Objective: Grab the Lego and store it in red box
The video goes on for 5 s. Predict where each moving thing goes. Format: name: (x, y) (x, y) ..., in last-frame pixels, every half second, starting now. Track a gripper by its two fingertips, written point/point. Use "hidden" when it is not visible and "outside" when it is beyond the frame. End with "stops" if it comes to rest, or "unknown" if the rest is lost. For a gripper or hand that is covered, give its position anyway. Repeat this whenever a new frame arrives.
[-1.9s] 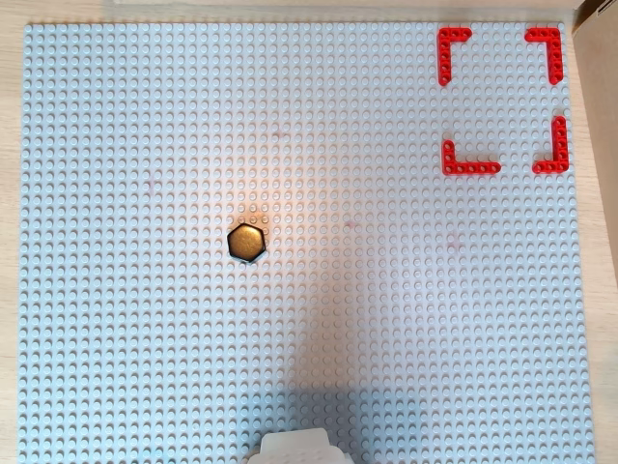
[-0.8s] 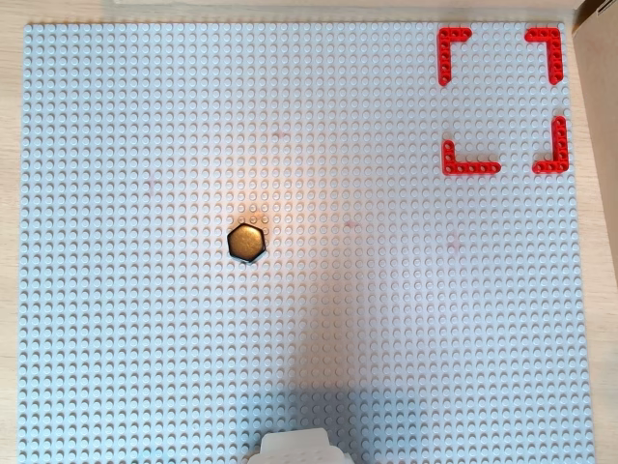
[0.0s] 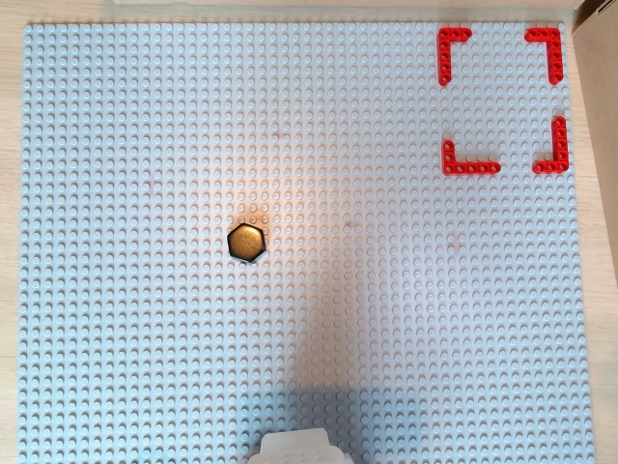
white robot gripper: outside outside outside outside (158, 396)/(184, 393) (176, 330)/(200, 325) (193, 264)/(217, 257) (219, 254)/(254, 246) (238, 258)/(285, 247) (222, 261)/(274, 247) (219, 258)/(272, 243)

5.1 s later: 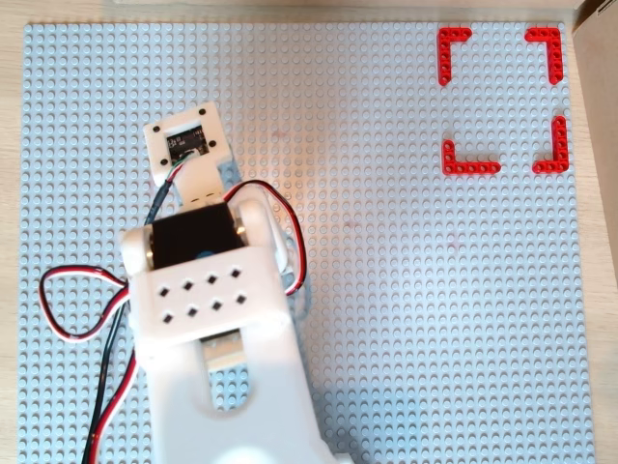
white robot gripper: (220, 256)/(272, 242) (224, 249)/(270, 238) (228, 246)/(265, 238) (203, 210)/(243, 200) (391, 169)/(432, 174) (477, 122)/(516, 130) (496, 117)/(533, 127) (503, 124)/(540, 134) (504, 128)/(540, 138) (504, 131)/(541, 142) (492, 123)/(530, 134)

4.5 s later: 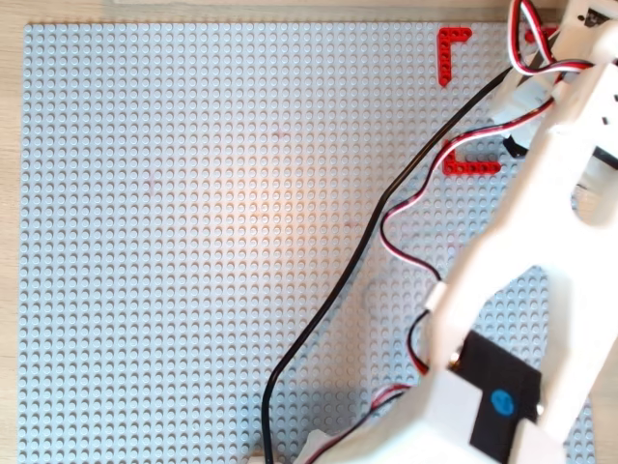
black hexagonal Lego piece: (522, 139) (510, 131) (499, 122) (487, 114) (487, 115) hidden hidden (487, 115) stops
white robot gripper: (504, 131)/(541, 142) (492, 123)/(530, 134) (480, 115)/(519, 125) (467, 106)/(508, 117) (496, 111)/(539, 125) (474, 117)/(519, 131) (371, 184)/(409, 199) (312, 328)/(342, 334) (295, 396)/(322, 404) outside outside

